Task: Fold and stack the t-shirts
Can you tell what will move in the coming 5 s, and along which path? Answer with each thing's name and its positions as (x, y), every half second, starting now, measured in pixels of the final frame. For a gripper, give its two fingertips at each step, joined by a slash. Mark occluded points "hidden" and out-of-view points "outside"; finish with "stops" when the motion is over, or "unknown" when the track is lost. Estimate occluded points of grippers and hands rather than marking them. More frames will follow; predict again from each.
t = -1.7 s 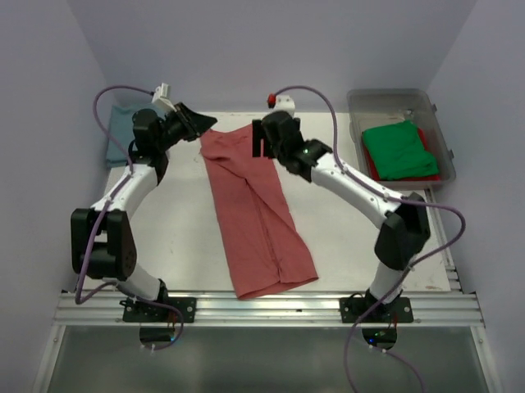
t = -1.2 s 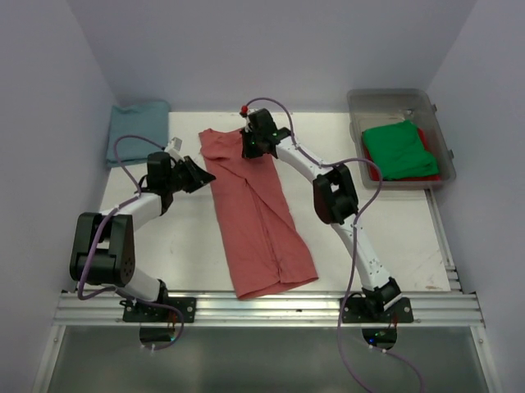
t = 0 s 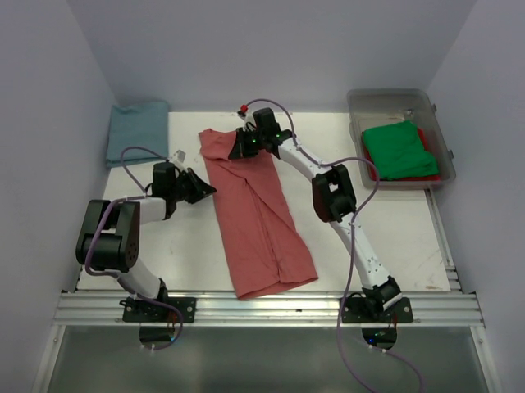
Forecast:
left gripper: (217, 190)/(215, 192) (215, 173)/(213, 175) (226, 157)/(224, 160) (232, 159)/(231, 162) (231, 163)/(229, 165) (233, 159)/(231, 162) (235, 155)/(234, 158) (239, 153)/(237, 156) (237, 156)/(231, 161) (234, 159)/(225, 167) (232, 161)/(220, 173)
right gripper: (229, 158)/(232, 160) (239, 158)/(242, 160) (240, 158)/(243, 160) (240, 158)/(244, 160) (240, 158)/(244, 160) (242, 158)/(246, 159) stops

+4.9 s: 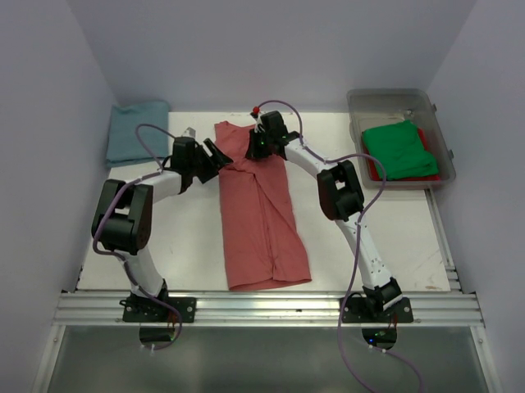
left gripper: (232, 161)/(220, 173) (234, 162)/(223, 172) (236, 162)/(227, 170) (236, 164)/(228, 170) (229, 153)/(221, 161) (225, 143)/(217, 152) (227, 140)/(225, 144) (229, 152)/(226, 155) (233, 218)/(226, 221) (237, 266)/(227, 269) (241, 277)/(228, 280)
right gripper: (245, 157)/(249, 159) (245, 157)/(249, 159) (245, 157)/(249, 159) (246, 157)/(250, 159) (248, 157)/(251, 158) (249, 156)/(252, 158) (250, 155)/(254, 157) (263, 158)/(267, 162) (280, 218)/(296, 223) (293, 262)/(315, 268) (300, 276)/(312, 280)

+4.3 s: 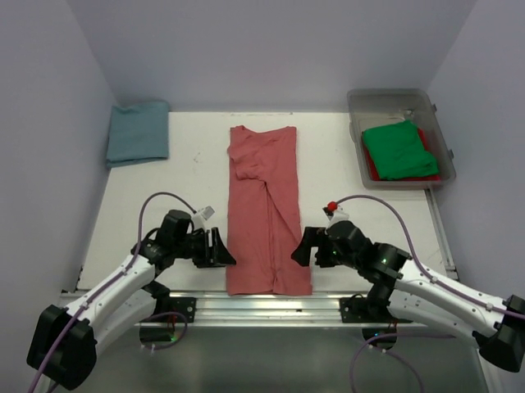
salmon red t-shirt: (265, 212) (265, 212) (265, 212) (264, 206) (263, 195) (261, 183) (260, 171) (259, 166) (259, 166) (260, 172) (260, 181)
left gripper: (236, 262)/(226, 265) (240, 273)/(228, 276) (244, 285)/(229, 287) (243, 267)/(237, 270) (239, 248)/(237, 250) (235, 212)/(232, 215) (238, 176)/(230, 182) (239, 157)/(226, 169) (243, 174)/(228, 183) (253, 200)/(238, 206) (262, 219)/(246, 225)
right gripper: (291, 257)/(316, 264) (298, 271)/(313, 276) (304, 285)/(310, 287) (299, 271)/(303, 273) (293, 243)/(296, 246) (287, 209)/(290, 212) (278, 179)/(282, 182) (281, 178)/(284, 181) (267, 195)/(270, 197) (256, 208)/(259, 210) (265, 219)/(268, 221)

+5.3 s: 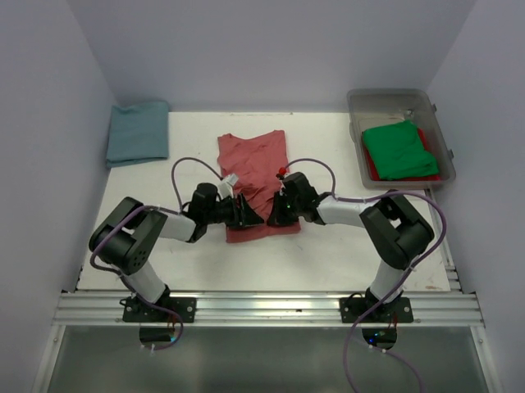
left gripper: (264, 222)/(248, 226) (267, 219)/(262, 221) (269, 211)/(264, 214) (273, 201)/(269, 204) (264, 169)/(260, 171) (257, 143)/(254, 147) (258, 208)/(254, 211) (259, 199)/(256, 202) (259, 187)/(256, 190) (258, 178)/(255, 181) (256, 168)/(253, 171)

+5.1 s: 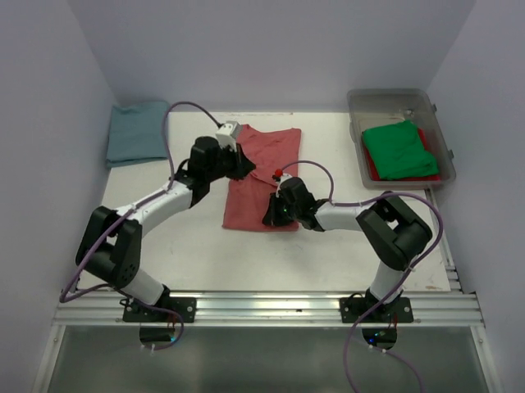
salmon red t-shirt: (264, 180) (265, 183) (266, 186) (267, 189) stops
left gripper: (256, 166)/(253, 170) (258, 200)/(254, 203) (260, 217)/(257, 219) (261, 221)/(258, 223) (260, 222)/(257, 224) (260, 222)/(257, 225) (256, 225)/(253, 228) (243, 220)/(234, 229) (245, 254)/(227, 261) (242, 249)/(222, 256) (241, 243)/(225, 248)
right gripper: (262, 222)/(266, 224) (267, 226)/(270, 228) (268, 217)/(271, 219) (269, 209)/(272, 212) (271, 200)/(274, 202) (273, 185)/(276, 187) (285, 170)/(289, 171) (299, 215)/(312, 215) (299, 245)/(318, 250) (292, 243)/(310, 250) (292, 234)/(302, 241)

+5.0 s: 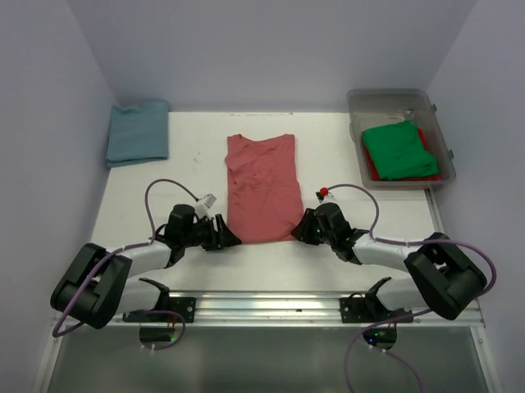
salmon red t-shirt: (263, 190) (268, 193) (269, 190) (271, 187) (272, 183) (276, 157) (275, 150) (275, 150) (275, 150) (275, 150) (279, 151)
left gripper: (242, 242)/(225, 248) (232, 247)/(230, 250) (234, 226)/(232, 229) (236, 205)/(234, 208) (239, 180)/(236, 183) (246, 134)/(243, 138) (237, 119)/(223, 133) (238, 136)/(223, 148) (244, 150)/(227, 159) (258, 149)/(241, 157) (265, 154)/(253, 160)
right gripper: (291, 234)/(302, 242) (298, 235)/(301, 238) (299, 218)/(302, 221) (300, 200)/(303, 204) (301, 179)/(304, 183) (288, 130)/(292, 132) (288, 143)/(301, 145) (284, 134)/(298, 135) (286, 143)/(298, 142) (288, 147)/(299, 145) (289, 146)/(301, 145)

